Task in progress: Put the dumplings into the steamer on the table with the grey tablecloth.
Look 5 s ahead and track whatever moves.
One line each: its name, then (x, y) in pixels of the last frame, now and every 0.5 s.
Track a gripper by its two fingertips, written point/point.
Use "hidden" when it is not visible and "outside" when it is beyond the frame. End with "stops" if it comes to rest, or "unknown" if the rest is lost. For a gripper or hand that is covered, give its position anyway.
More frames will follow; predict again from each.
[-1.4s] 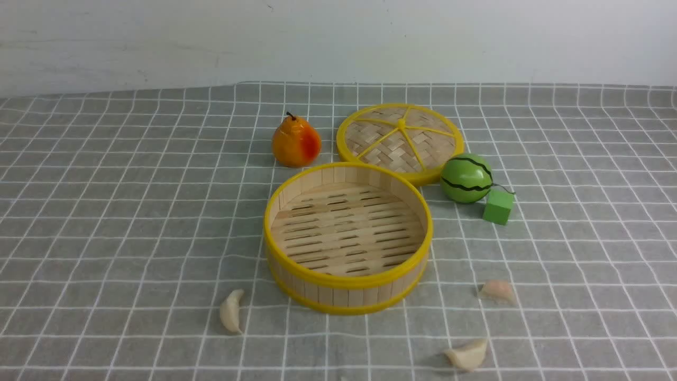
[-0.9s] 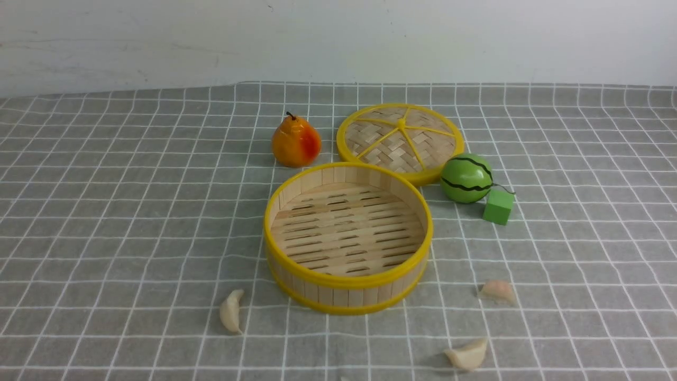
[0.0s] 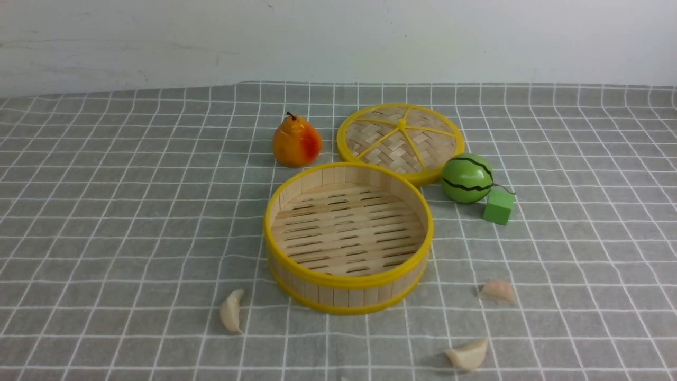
white dumpling: (231, 311) (231, 311) (231, 311) (231, 311) (230, 311) (229, 311) (228, 311) (260, 240) (317, 209) (335, 216) (337, 217)
robot's left gripper: outside outside outside outside (89, 323)/(89, 323) (182, 294)/(226, 299) (222, 312)/(256, 315) (247, 233)/(263, 234) (320, 203)/(334, 203) (322, 211)/(354, 216) (286, 61)/(330, 65)
robot's right gripper: outside outside outside outside (608, 331)/(608, 331) outside outside (553, 379)/(554, 378) (544, 363)/(546, 361) (544, 363)/(546, 361) (544, 308)/(546, 306)

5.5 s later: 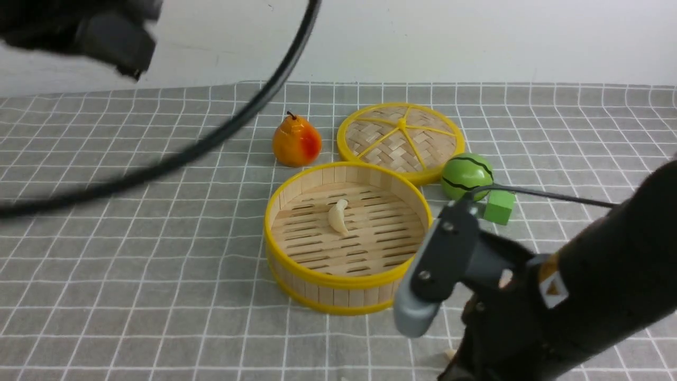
white dumpling: (468, 356) (468, 356) (468, 356) (468, 356) (468, 356) (468, 356) (468, 356) (465, 346) (461, 330) (457, 314) (404, 265)
robot's left gripper: (135, 53)/(135, 53) outside outside outside outside outside outside outside outside stops
robot's right gripper: outside outside/(373, 370) outside (319, 314)/(333, 295) (307, 224)/(323, 215) (294, 225)/(326, 207) (363, 210)/(394, 180) (470, 356)/(495, 322) (450, 377)/(467, 342) (455, 360)/(466, 342) (351, 239)/(367, 228)

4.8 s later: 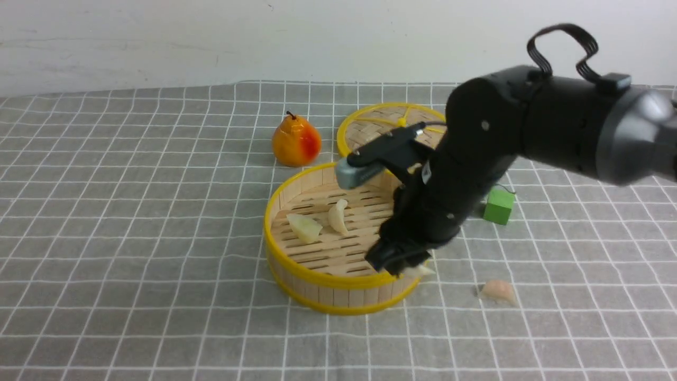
white dumpling: (414, 268) (386, 260) (359, 253) (338, 248) stops
pink dumpling: (497, 291) (497, 291) (497, 291) (498, 293) (501, 300) (490, 282) (435, 225) (377, 240) stops
robot's left gripper: outside outside outside outside outside outside outside outside outside (14, 361)/(22, 366) (13, 360)/(23, 366)
robot's right gripper: (390, 271)/(406, 258) (325, 253)/(341, 245) (351, 235)/(390, 206) (498, 280)/(527, 262) (474, 302)/(505, 281) (490, 299)/(501, 291) (397, 204)/(408, 198) (360, 233)/(381, 222) (385, 143)/(402, 135) (502, 157)/(502, 157) (653, 176)/(653, 176)

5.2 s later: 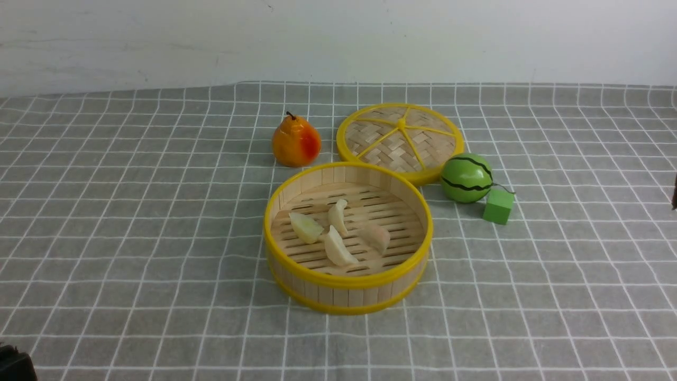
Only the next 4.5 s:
robot's left gripper: (12, 360)/(23, 366) (12, 360)/(23, 366) (12, 360)/(24, 367) (11, 359)/(25, 367) (11, 359)/(26, 367) (10, 358)/(26, 368) outside outside outside outside
robot's right gripper: (673, 181)/(674, 180) (663, 203)/(664, 202) outside outside outside stops

